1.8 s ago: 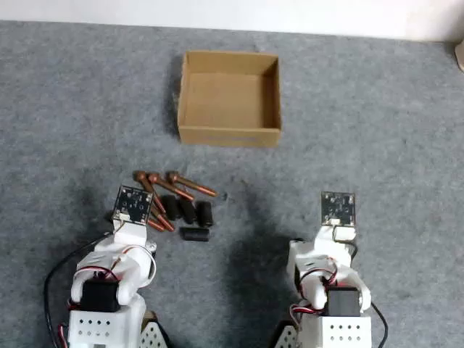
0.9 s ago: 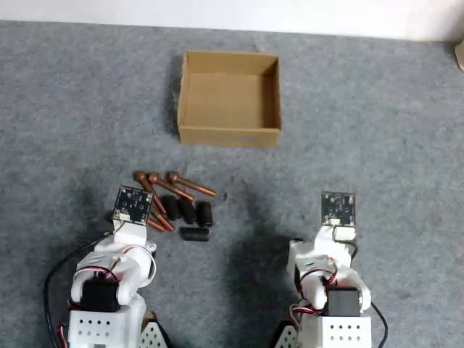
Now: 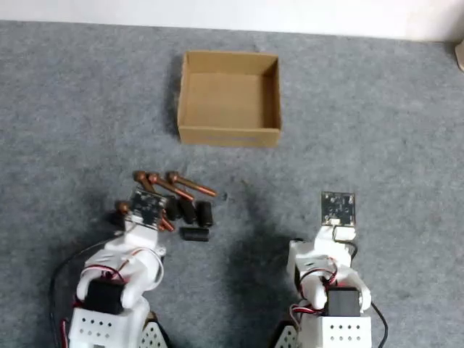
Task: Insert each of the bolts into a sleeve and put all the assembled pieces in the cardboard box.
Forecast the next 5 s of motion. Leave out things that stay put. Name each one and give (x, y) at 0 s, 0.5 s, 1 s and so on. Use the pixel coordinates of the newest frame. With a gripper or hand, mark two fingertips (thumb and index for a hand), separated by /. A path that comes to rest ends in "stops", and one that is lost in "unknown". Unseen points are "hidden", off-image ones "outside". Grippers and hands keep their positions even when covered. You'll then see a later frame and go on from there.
left gripper: (140, 226)/(147, 228) (143, 231)/(150, 233) (104, 213)/(112, 214) (95, 194)/(105, 194) (116, 179)/(133, 179) (116, 179)/(141, 178) (116, 180)/(141, 178) (114, 180)/(140, 178) stops
right gripper: (299, 240)/(313, 240) (292, 243)/(307, 242) (302, 242)/(316, 243) (308, 241)/(322, 244) (315, 231)/(328, 234) (299, 210)/(322, 209) (243, 203)/(274, 199) (199, 209)/(230, 204) (186, 214)/(215, 209) (192, 215)/(220, 212) (194, 217)/(220, 215)

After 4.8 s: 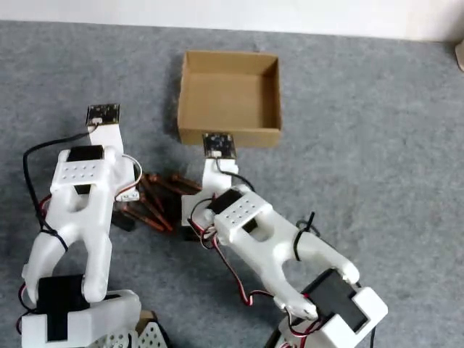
copper bolt: (150, 191) (150, 191) (150, 191) (150, 191) (150, 191) (150, 191) (150, 191) (152, 191) (154, 191) (147, 171) (137, 150)
left gripper: (112, 180)/(138, 177) (112, 180)/(138, 177) (112, 180)/(138, 177) (112, 180)/(138, 177) (124, 184)/(149, 177) (136, 188)/(160, 177) (139, 192)/(159, 177) (143, 189)/(159, 179) (147, 187)/(159, 181) (142, 167)/(152, 164) (133, 145)/(144, 141)
right gripper: (193, 217)/(220, 215) (195, 216)/(218, 214) (196, 214)/(216, 213) (198, 212)/(214, 212) (217, 197)/(233, 199) (236, 183)/(252, 186) (244, 179)/(259, 182) (244, 179)/(259, 182) (244, 178)/(259, 181) (228, 185)/(243, 182) (205, 196)/(218, 185)

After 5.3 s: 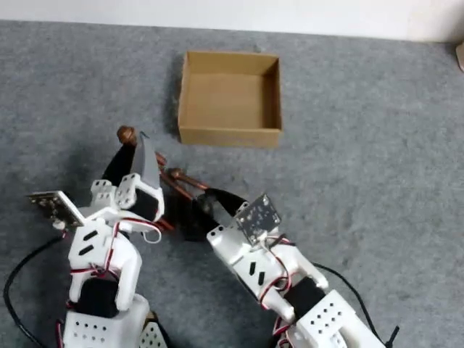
copper bolt: (133, 146) (160, 153) (178, 170) (184, 180) (183, 181) (183, 182) (185, 182) (191, 186) (197, 190) (205, 200) (210, 205)
black sleeve: (202, 202) (205, 210) (205, 212) (206, 214) (207, 217) (207, 217) (208, 215) (209, 212) stops
left gripper: (129, 141)/(142, 133) (158, 149)/(172, 144) (176, 168)/(189, 164) (183, 180)/(196, 175) (182, 182)/(195, 177) (183, 183)/(196, 178) (184, 183)/(197, 178) (191, 186)/(204, 180) (195, 189)/(212, 184) (191, 189)/(229, 194) (185, 189)/(235, 199)
right gripper: (195, 201)/(207, 191) (196, 210)/(207, 199) (197, 212)/(206, 200) (198, 216)/(208, 202) (199, 219)/(210, 206) (199, 219)/(210, 206) (200, 217)/(211, 204) (201, 213)/(214, 200) (201, 210)/(216, 197) stops

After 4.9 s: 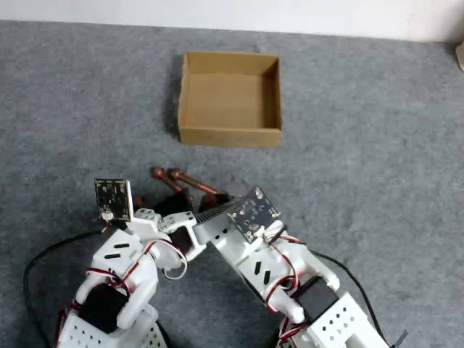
copper bolt: (210, 205) (210, 206) (212, 205) (239, 161) hidden hidden hidden hidden (267, 103) stops
black sleeve: (210, 209) (210, 209) (212, 207) (238, 163) hidden hidden hidden hidden (268, 97) stops
left gripper: (187, 189)/(238, 200) (168, 186)/(214, 191) (151, 183)/(173, 183) (135, 174)/(141, 176) (132, 171)/(137, 173) (131, 170)/(136, 172) (126, 163)/(132, 164) (121, 155)/(126, 155) (115, 147)/(120, 146) (131, 130)/(138, 129) (151, 111)/(158, 112)
right gripper: (201, 210)/(216, 196) (201, 210)/(216, 196) (202, 209)/(218, 195) (229, 164)/(245, 153) (252, 108)/(268, 103) (258, 100)/(274, 96) (268, 108)/(299, 102) (279, 118)/(327, 109) (290, 128)/(355, 115) (287, 165)/(350, 153) (283, 208)/(339, 195)

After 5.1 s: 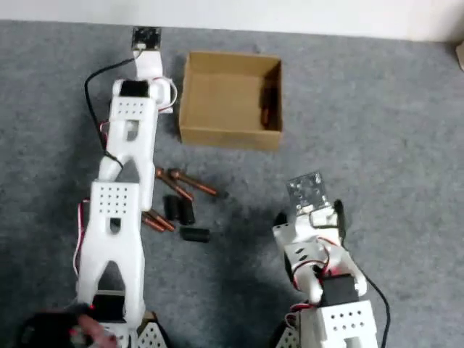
cardboard box: (231, 102) (257, 103) (264, 101) stops
copper bolt: (267, 104) (287, 99) (294, 97) stops
black sleeve: (268, 98) (286, 94) (292, 91) stops
left gripper: (154, 109)/(161, 109) (191, 118)/(198, 119) (199, 117)/(206, 119) (176, 109)/(183, 111) (138, 99)/(146, 100) (100, 88)/(108, 88) (104, 145)/(112, 145) (122, 186)/(129, 188) (128, 199)/(136, 200) (102, 207)/(115, 204) (91, 210)/(113, 202)
right gripper: (282, 213)/(338, 201) (283, 211)/(338, 199) (282, 211)/(338, 199) (281, 211)/(336, 200) (279, 212)/(333, 200) (277, 212)/(331, 200) (277, 212)/(331, 200) (271, 214)/(325, 199) (244, 235)/(287, 206) (204, 245)/(234, 199) (192, 251)/(214, 212)
human hand: (113, 342)/(82, 319) (157, 346)/(139, 332) (181, 340)/(164, 324) outside outside outside outside outside outside outside outside

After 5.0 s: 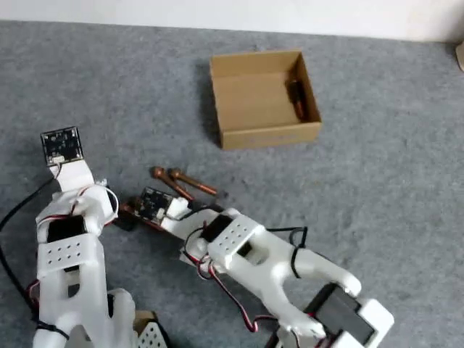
copper bolt: (154, 213) (154, 213) (154, 213) (154, 213) (154, 213) (154, 213) (149, 220) (148, 222) (150, 218) (151, 208) (150, 197)
copper bolt: (141, 216) (141, 216) (141, 216) (141, 216) (141, 216) (141, 216) (137, 223) (136, 227) (137, 225) (135, 228) (133, 233)
left gripper: (91, 210)/(113, 202) (91, 210)/(113, 202) (93, 211)/(116, 204) (101, 208)/(124, 203) (123, 202)/(145, 191) (136, 211)/(158, 199) (140, 222)/(161, 208) (127, 222)/(147, 205) (131, 222)/(148, 206) (135, 211)/(150, 199) (139, 197)/(152, 189)
right gripper: (192, 251)/(214, 212) (190, 246)/(204, 221) (191, 241)/(200, 227) (208, 235)/(219, 221) (215, 221)/(227, 209) (218, 210)/(229, 198) stops

